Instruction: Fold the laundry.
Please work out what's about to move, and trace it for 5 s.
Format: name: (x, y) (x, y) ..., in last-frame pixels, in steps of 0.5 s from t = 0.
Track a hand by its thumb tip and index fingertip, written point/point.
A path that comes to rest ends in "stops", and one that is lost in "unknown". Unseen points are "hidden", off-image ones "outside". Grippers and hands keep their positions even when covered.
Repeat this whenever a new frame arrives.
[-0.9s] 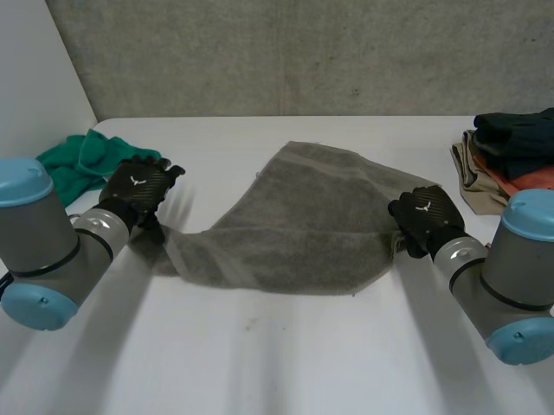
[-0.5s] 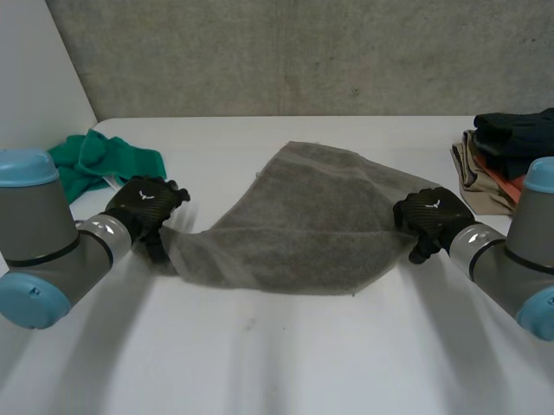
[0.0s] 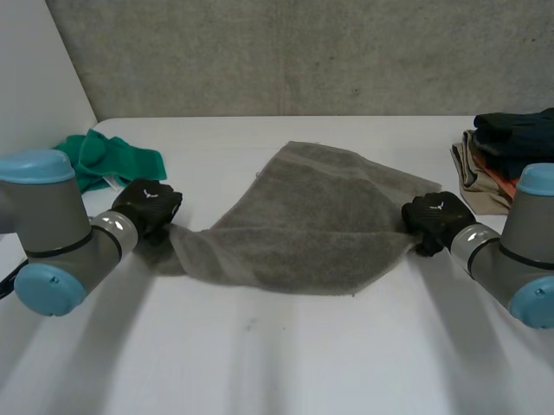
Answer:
grey towel: (299, 227) (294, 151) (312, 216) (290, 237) (273, 228) (270, 225) (270, 227) (272, 228) (264, 221) (304, 235) (261, 121)
left black-gloved robot hand: (160, 239)/(173, 218) (113, 124)/(118, 99) (140, 209)/(144, 188) (143, 216)/(146, 197) (158, 152)/(164, 131) (160, 141)/(163, 122) (157, 150)/(161, 130) (160, 154)/(164, 133) (154, 155)/(158, 135) (138, 194)/(139, 174) (105, 131)/(99, 108)
right black-gloved robot hand: (421, 250)/(409, 229) (501, 91)/(484, 63) (349, 90)/(335, 54) (358, 105)/(341, 22) (415, 298)/(389, 247) (404, 296)/(389, 248) (413, 271)/(398, 218) (411, 306)/(390, 244) (418, 262)/(403, 233) (451, 213)/(432, 191) outside

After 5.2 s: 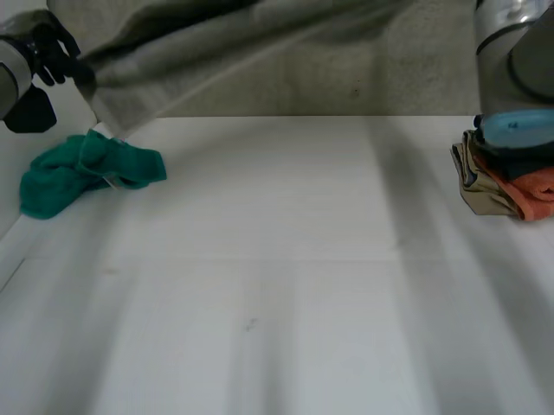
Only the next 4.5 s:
grey towel: (221, 41) (269, 180) (273, 217) (273, 218) (273, 218) (275, 217) (295, 182) (300, 178) (294, 194) (288, 211)
left black-gloved robot hand: (87, 78)/(77, 54) (117, 204)/(116, 178) (122, 257)/(132, 223) (126, 296)/(151, 260) (133, 282)/(154, 251) (132, 263)/(151, 243) (87, 137)/(94, 114) (74, 123)/(79, 100) (82, 184)/(90, 164) (90, 245)/(101, 227)
right black-gloved robot hand: outside (405, 190)/(393, 166) (396, 246)/(382, 222) (391, 249)/(378, 222) (390, 252)/(376, 225) (388, 253)/(375, 227) (450, 128)/(432, 101) (475, 112)/(457, 87) (477, 168)/(460, 146) (478, 225)/(463, 205)

